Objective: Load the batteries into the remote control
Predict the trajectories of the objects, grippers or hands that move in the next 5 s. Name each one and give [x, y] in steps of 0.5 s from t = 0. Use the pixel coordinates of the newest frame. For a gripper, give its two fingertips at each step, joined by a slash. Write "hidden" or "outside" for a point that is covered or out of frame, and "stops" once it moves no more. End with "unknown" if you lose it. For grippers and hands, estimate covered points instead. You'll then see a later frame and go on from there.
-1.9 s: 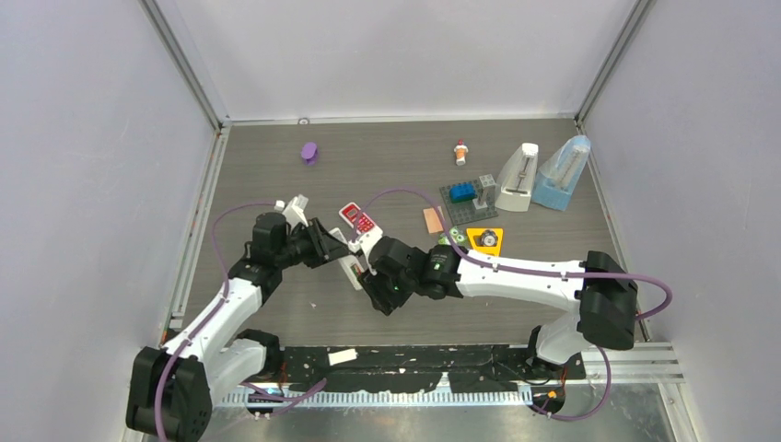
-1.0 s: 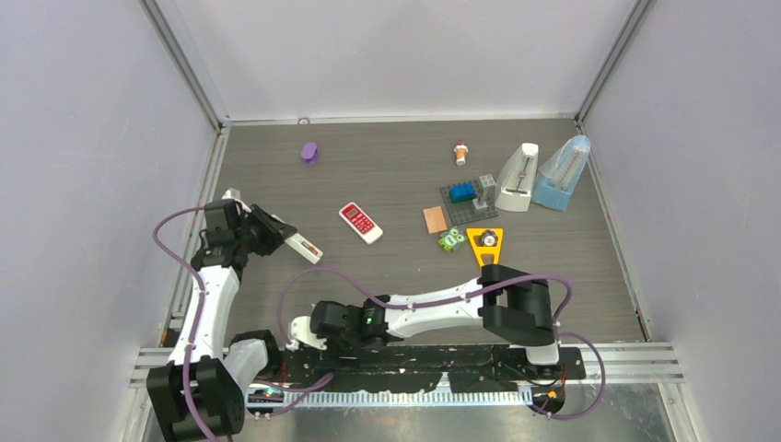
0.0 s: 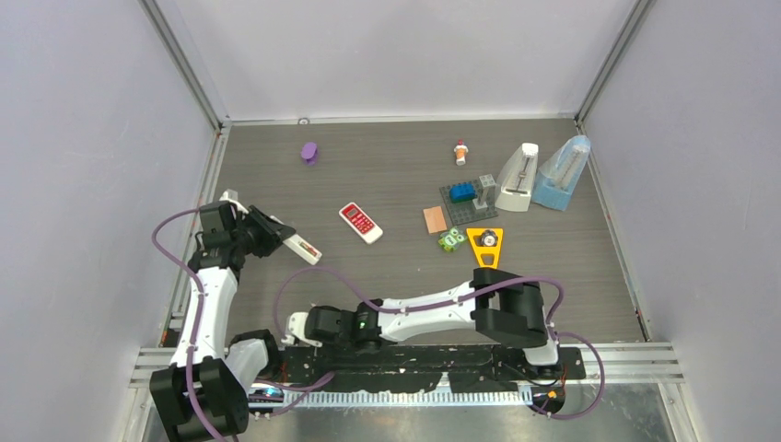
white remote control: [297, 241] [302, 246] [310, 255] [320, 264] [330, 271] [340, 277] [337, 280] stops
white battery cover: hidden [398, 289] [415, 293] [418, 294] [414, 293] [411, 292] [411, 292] [411, 292] [413, 294] [415, 299] [418, 303]
robot's left gripper: [288, 235]/[292, 230] [294, 241]/[298, 236] [303, 247]/[306, 242] [326, 266]/[329, 262] [332, 265]/[335, 261] [330, 271]/[337, 258] [318, 283]/[327, 259] [312, 299]/[324, 275] [321, 294]/[341, 277] [312, 274]/[334, 258] [283, 264]/[307, 245]
robot's right gripper: [340, 346]/[341, 336] [374, 292]/[381, 286] [411, 284]/[439, 287] [436, 289]/[447, 292] [426, 296]/[432, 298] [409, 300]/[415, 302] [415, 270]/[437, 267] [412, 275]/[430, 264] [423, 295]/[438, 284] [413, 305]/[433, 284] [416, 315]/[425, 295]

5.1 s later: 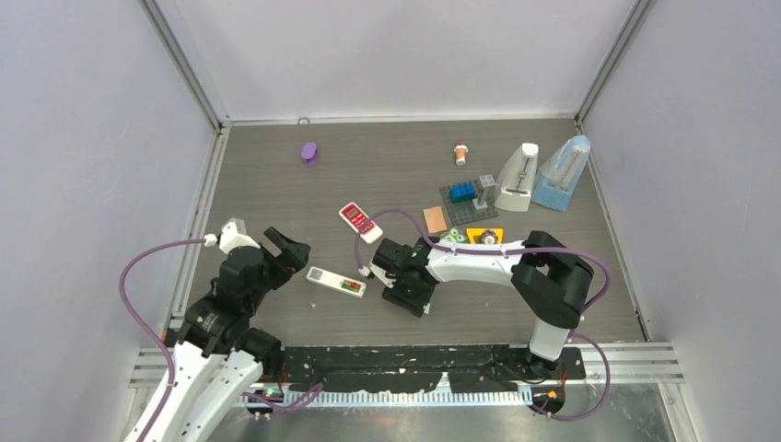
white battery cover: [419, 304] hidden hidden hidden hidden hidden hidden hidden [353, 287] stops
robot's left gripper: [282, 264]/[307, 245] [292, 267]/[316, 251] [297, 278]/[319, 260] [295, 276]/[309, 253] [296, 271]/[309, 248] [296, 274]/[308, 250] [296, 274]/[308, 250] [296, 274]/[308, 251] [297, 278]/[310, 254] [303, 282]/[317, 261] [304, 282]/[318, 262]
robot's right gripper: [417, 314]/[424, 299] [419, 310]/[423, 302] [396, 293]/[400, 285] [363, 289]/[368, 281] [359, 290]/[363, 282] [359, 292]/[363, 284] [357, 292]/[361, 282] [355, 294]/[359, 280] [351, 292]/[366, 271] [367, 285]/[392, 283] [357, 286]/[378, 291]

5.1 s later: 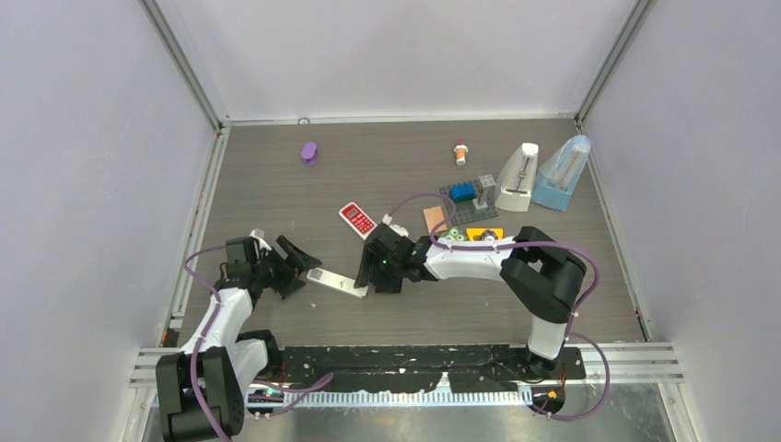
robot's left gripper: [304, 282]/[318, 262] [304, 282]/[319, 262] [299, 276]/[313, 258] [308, 268]/[321, 253] [314, 264]/[323, 256] [314, 263]/[318, 259] [314, 261]/[317, 259] [314, 263]/[316, 262] [313, 267]/[315, 265] [315, 266]/[317, 264] [323, 267]/[325, 266]

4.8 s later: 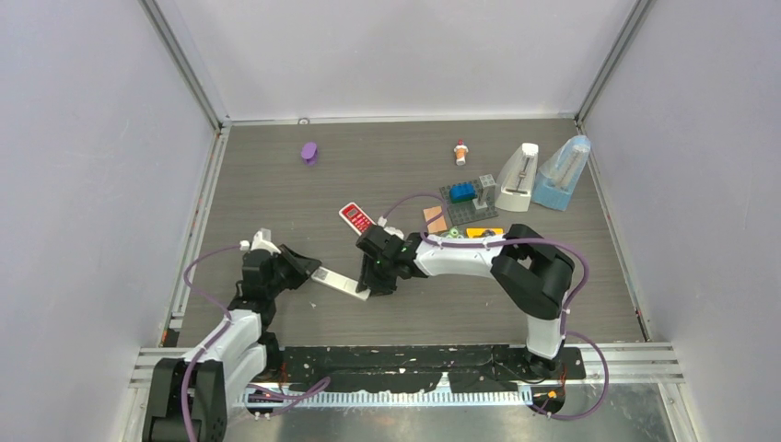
white remote control: [340, 283] [350, 287] [354, 291] [361, 296] [362, 292] stops
white battery cover: [358, 291] [367, 292] [371, 288] [377, 287] [380, 290] stops
robot's left gripper: [320, 265]/[322, 263] [327, 272]/[330, 271] [329, 290]/[339, 285] [332, 306]/[351, 297] [326, 312]/[345, 302] [321, 305]/[341, 294] [325, 286]/[344, 278] [331, 289]/[344, 284] [335, 286]/[343, 282] [339, 278]/[344, 275] [333, 258]/[351, 252]
robot's right gripper: [361, 290]/[372, 293] [371, 290]/[382, 291] [371, 278]/[389, 280] [374, 275]/[395, 277] [378, 279]/[403, 275] [379, 283]/[406, 278] [379, 286]/[404, 286] [382, 289]/[394, 290] [385, 291]/[394, 293] [383, 294]/[394, 296] [373, 283]/[403, 281]

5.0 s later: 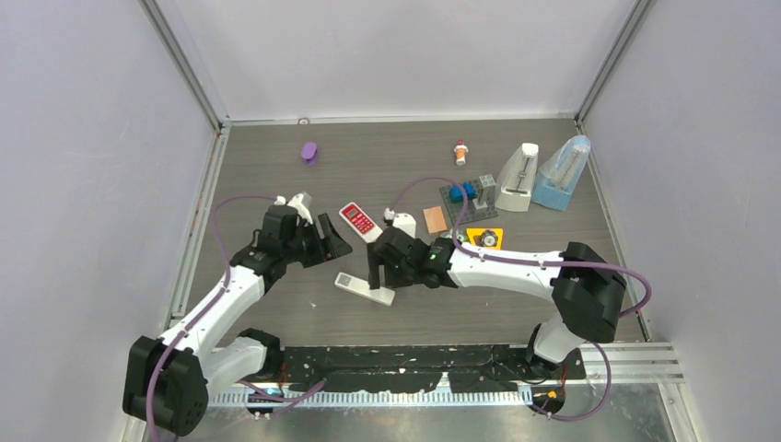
white remote control: [365, 289] [364, 290] [363, 292] [364, 289] hidden hidden [394, 204] stops
robot's left gripper: [331, 255]/[350, 248] [309, 259]/[334, 248] [304, 264]/[327, 250] [303, 266]/[326, 252] [302, 269]/[325, 255] [304, 276]/[326, 262] stops
robot's right gripper: [371, 282]/[401, 278] [369, 298]/[388, 275] [370, 299]/[380, 284] [371, 296]/[378, 286] [383, 246]/[390, 241] [398, 206]/[404, 201] [392, 211]/[401, 203] [387, 217]/[396, 209] [386, 213]/[401, 203] [393, 210]/[399, 206] [392, 216]/[400, 211]

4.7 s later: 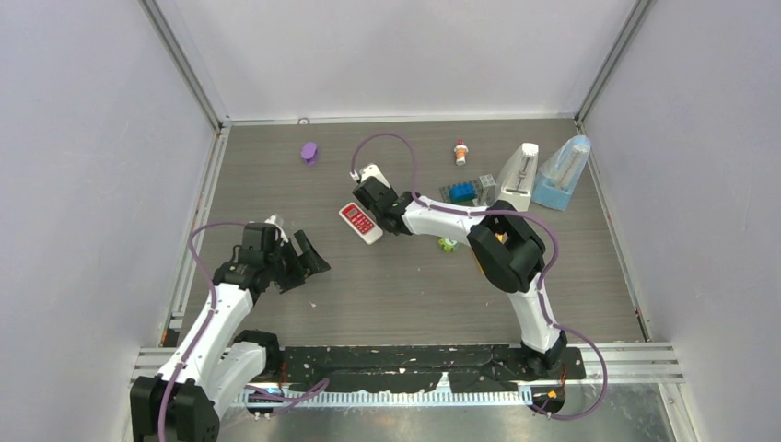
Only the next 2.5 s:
robot's left gripper: [306, 280]/[328, 266] [306, 280]/[328, 266] [306, 280]/[328, 266] [306, 281]/[328, 266] [306, 280]/[328, 266] [290, 268]/[319, 253]
robot's right gripper: [393, 213]/[397, 210] [391, 217]/[403, 209] [391, 211]/[404, 203] [392, 214]/[402, 208] [387, 229]/[397, 223] [390, 210]/[417, 200]

